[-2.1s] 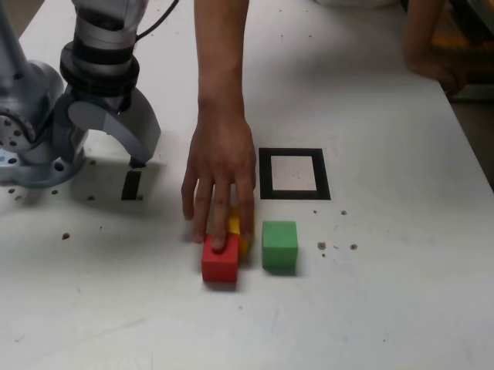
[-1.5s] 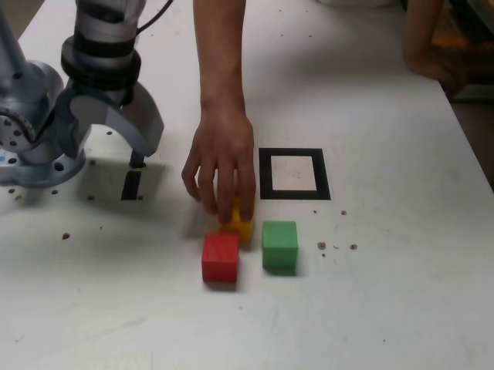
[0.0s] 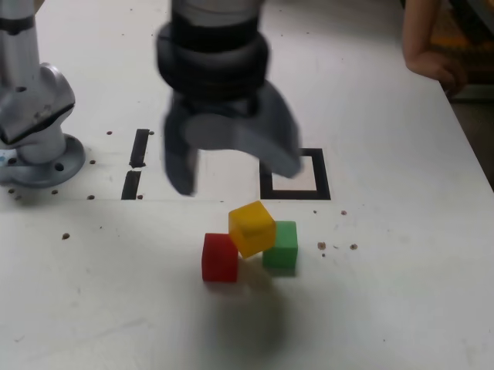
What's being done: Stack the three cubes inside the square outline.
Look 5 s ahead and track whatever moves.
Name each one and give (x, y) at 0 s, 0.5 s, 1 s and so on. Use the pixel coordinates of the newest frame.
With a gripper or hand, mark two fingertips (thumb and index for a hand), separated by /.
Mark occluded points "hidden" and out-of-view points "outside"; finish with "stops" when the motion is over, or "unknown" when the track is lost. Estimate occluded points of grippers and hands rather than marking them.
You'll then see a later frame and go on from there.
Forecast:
yellow cube: (252, 229) (252, 229) (250, 230) (244, 219) (215, 178) (196, 175) (200, 188) (201, 191) (201, 191) hidden hidden
hand on the right: (447, 89)/(453, 95) (432, 78)/(448, 87) (413, 46)/(433, 58) (402, 9)/(414, 21) (390, 1)/(411, 15) (386, 1)/(411, 15) stops
gripper: (289, 184)/(198, 175) (290, 201)/(209, 208) (273, 236)/(216, 239) (244, 236)/(221, 238) (212, 162)/(191, 162) (199, 187)/(181, 185) (235, 202)/(183, 193) (257, 187)/(183, 174) (245, 237)/(167, 214) (236, 268)/(162, 241) (240, 287)/(170, 260)

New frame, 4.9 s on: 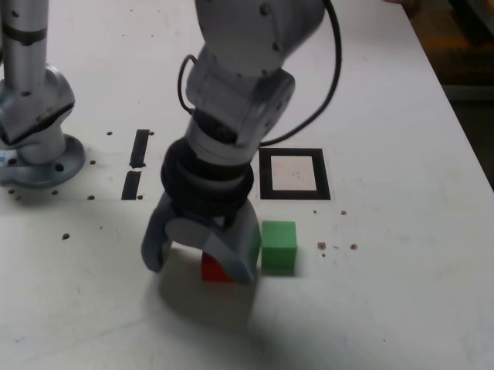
red cube: (221, 257) (210, 255) (209, 231) (210, 202) (267, 142) (284, 147) (290, 160) (295, 168) stops
gripper: (236, 282)/(165, 255) (225, 284)/(170, 262) (201, 266)/(176, 257) (194, 239)/(181, 235) (275, 144)/(263, 142) (279, 160)/(268, 158) (283, 175)/(273, 173) (322, 187)/(274, 176) (322, 164)/(255, 154) (250, 149)/(177, 135) (227, 195)/(168, 181)

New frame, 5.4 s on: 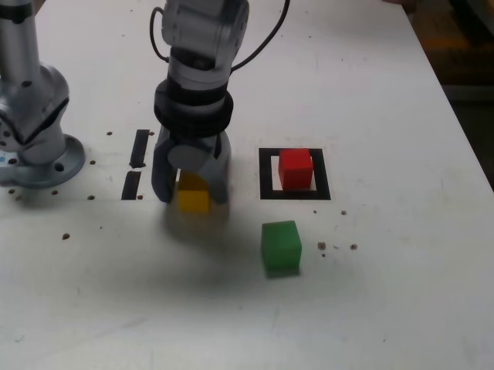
yellow cube: (194, 190) (202, 166) (259, 130) (285, 129) (293, 138) (297, 144) (297, 148) (297, 149) (297, 149) (297, 149) hidden
gripper: (201, 197)/(177, 193) (196, 184)/(182, 182) (242, 136)/(228, 133) (285, 131)/(271, 129) (292, 146)/(278, 144) (297, 154)/(280, 151) (311, 159)/(277, 154) (328, 162)/(280, 155) (347, 143)/(276, 135) (321, 198)/(243, 184) (313, 254)/(241, 243)

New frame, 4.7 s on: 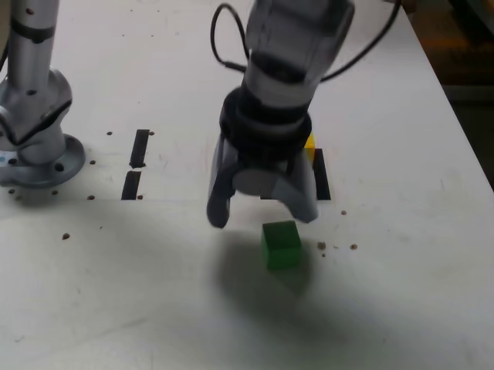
green cube: (281, 246) (281, 246) (273, 244) (255, 210) (286, 107) (295, 110) (296, 117) (297, 123) (300, 127) stops
gripper: (299, 226)/(227, 211) (308, 256)/(239, 245) (289, 255)/(248, 249) (250, 222)/(238, 220) (282, 119)/(269, 117) (291, 117)/(279, 115) (291, 128)/(277, 126) (302, 135)/(279, 131) (334, 140)/(277, 130) (337, 111)/(263, 103) (257, 61)/(177, 55)

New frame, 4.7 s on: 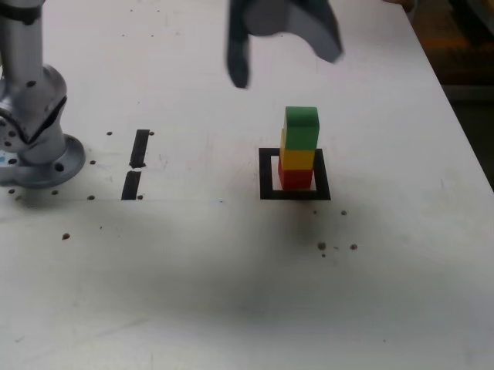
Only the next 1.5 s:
gripper: (328, 78)/(247, 73) (240, 94)/(166, 84) (204, 143)/(137, 129) (190, 152)/(124, 134)

